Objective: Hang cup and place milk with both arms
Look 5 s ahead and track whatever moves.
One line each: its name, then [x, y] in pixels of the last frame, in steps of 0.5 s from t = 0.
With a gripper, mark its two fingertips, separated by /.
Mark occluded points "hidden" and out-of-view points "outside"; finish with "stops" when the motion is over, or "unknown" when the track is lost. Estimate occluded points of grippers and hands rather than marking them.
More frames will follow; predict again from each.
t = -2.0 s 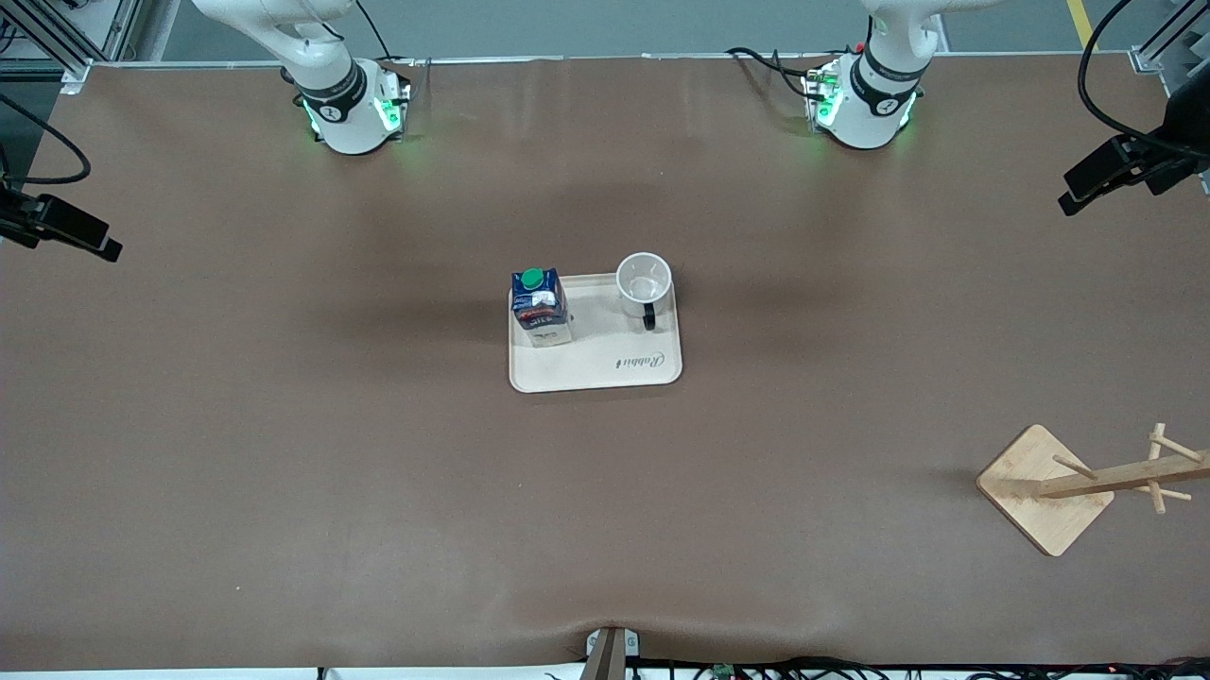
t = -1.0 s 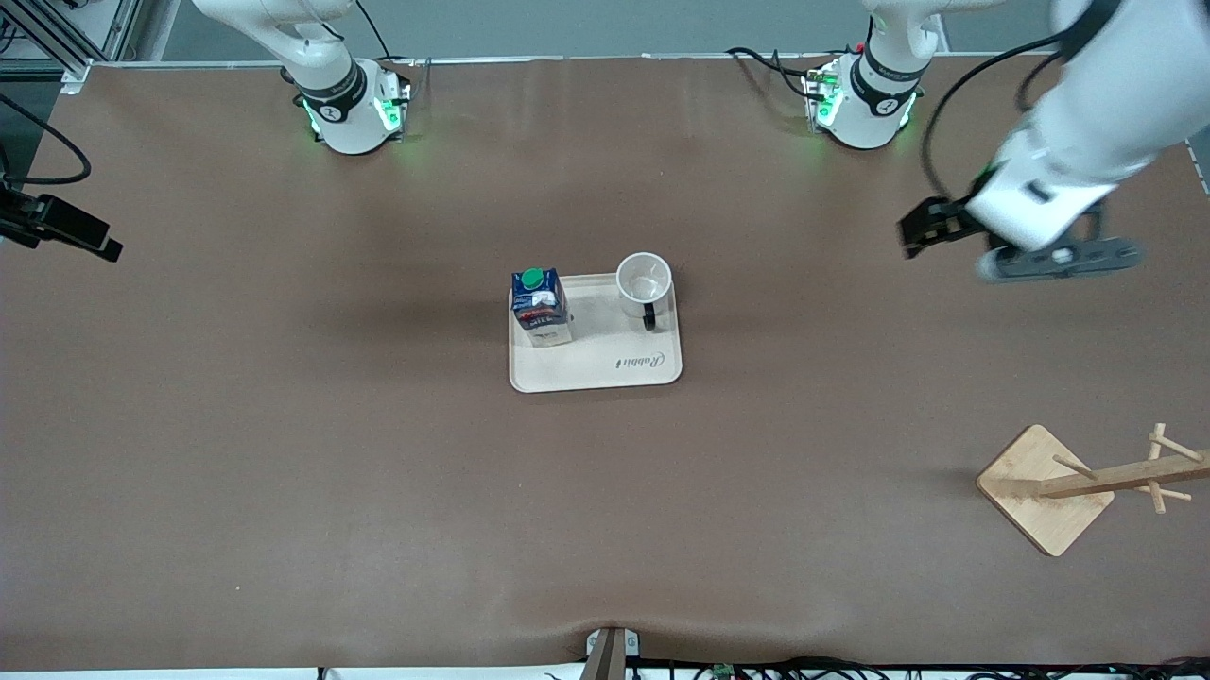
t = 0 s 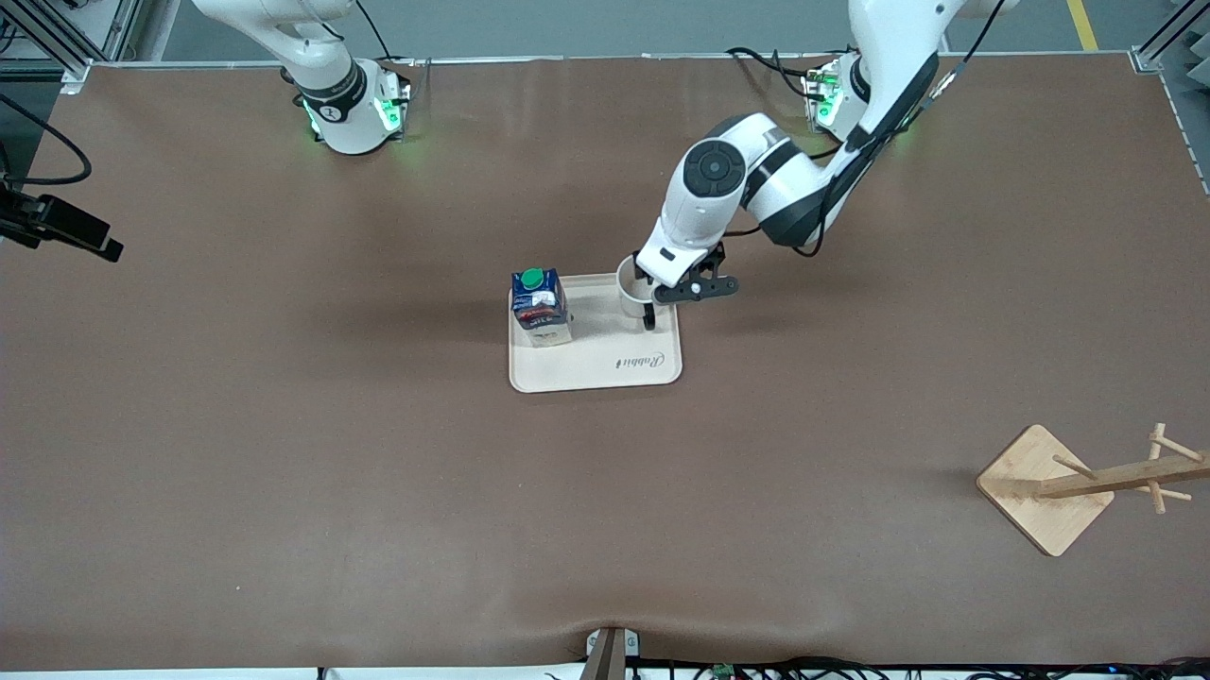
white smiley mug: [645, 287] [645, 287] [646, 322] [753, 377] [915, 416] [1050, 416] [1102, 407] [1134, 397] [1144, 397] [1135, 457] [1132, 452]
robot's left gripper: [649, 277]/[689, 272] [646, 285]/[672, 280] [660, 307]/[662, 307] [759, 364]/[762, 363] [945, 405]/[948, 404] [1086, 409]/[1090, 408] [1135, 405]/[1139, 405] [1170, 395]/[1174, 396] [1178, 394]/[1182, 394] [1163, 400]/[1190, 401] [1109, 369]/[1178, 362]
robot's right gripper: [42, 241]/[116, 254] [43, 240]/[117, 252] [39, 239]/[113, 252] [47, 242]/[116, 251] [92, 259]/[163, 259] [148, 272]/[213, 267] [237, 315]/[301, 303] [309, 319]/[371, 309] [447, 327]/[506, 319] [486, 306]/[543, 300] [509, 302]/[564, 295]

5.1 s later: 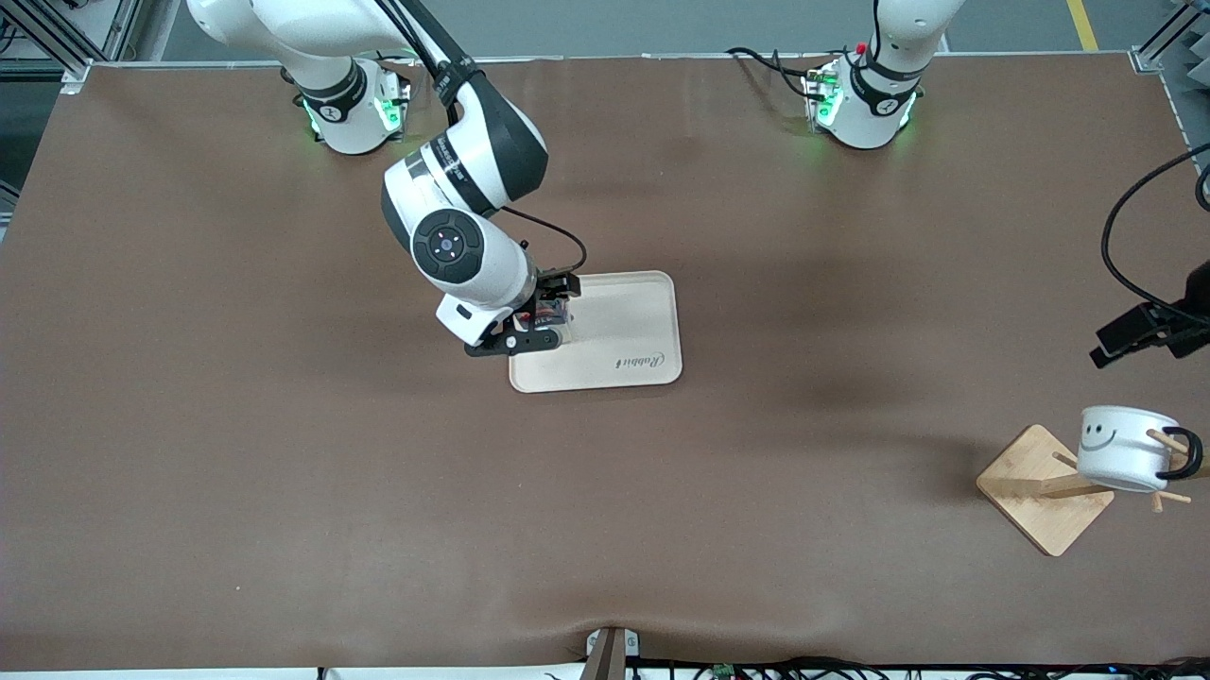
blue and white milk carton: [541, 306] [542, 306] [531, 306] [481, 308] [402, 299] [329, 302] [266, 330] [230, 335] [223, 329] stops
robot's left gripper: [1098, 360]/[1168, 350] [1090, 294]/[1168, 280] [1103, 276]/[1185, 261] [1075, 244]/[1165, 231] [1063, 238]/[1152, 224] [1058, 225]/[1140, 211] [1047, 226]/[1126, 209] [1036, 224]/[1115, 207] stops
robot's right gripper: [510, 302]/[565, 295] [524, 299]/[571, 293] [516, 293]/[555, 291] [449, 298]/[485, 298] [365, 291]/[403, 291] [283, 295]/[320, 299] [194, 311]/[228, 318] [190, 322]/[221, 329] [170, 314]/[201, 322] [170, 297]/[221, 309] [140, 324]/[195, 334]

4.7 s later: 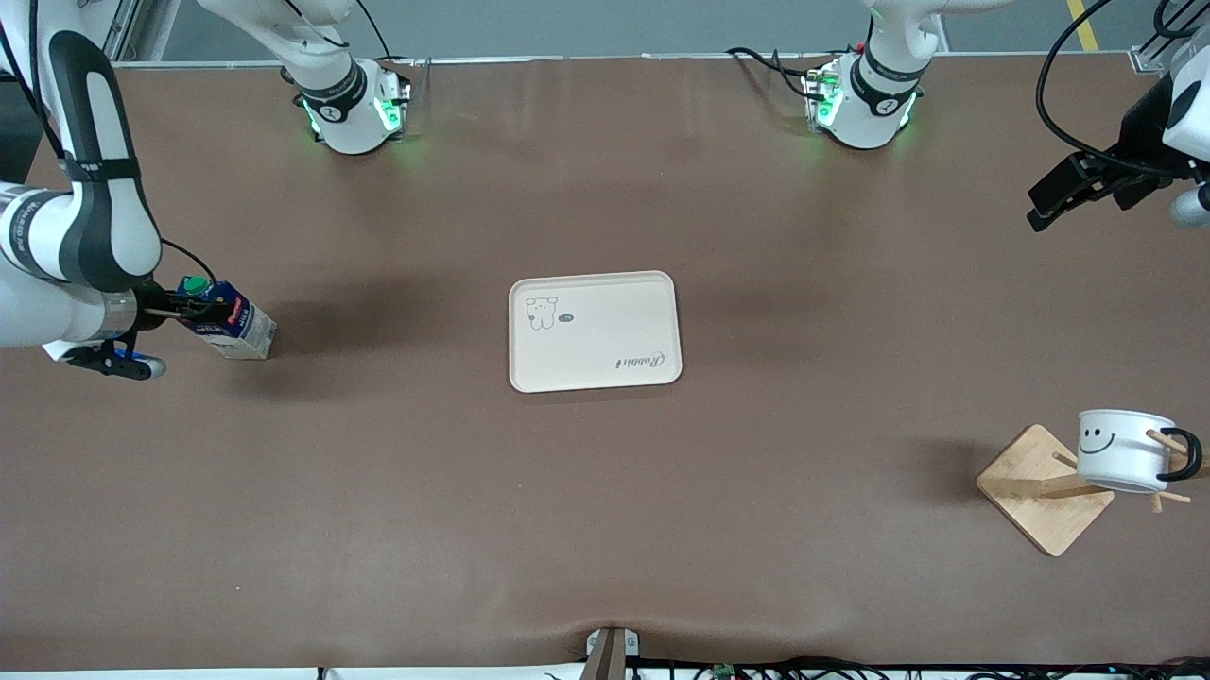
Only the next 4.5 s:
robot's right gripper: [176, 297]/[227, 308] [116, 329]/[175, 339] [119, 316]/[179, 325] [142, 307]/[201, 318] [64, 293]/[127, 306] [25, 242]/[100, 253] [33, 227]/[106, 229] [48, 218]/[123, 217] [36, 217]/[110, 217] [36, 216]/[110, 217]

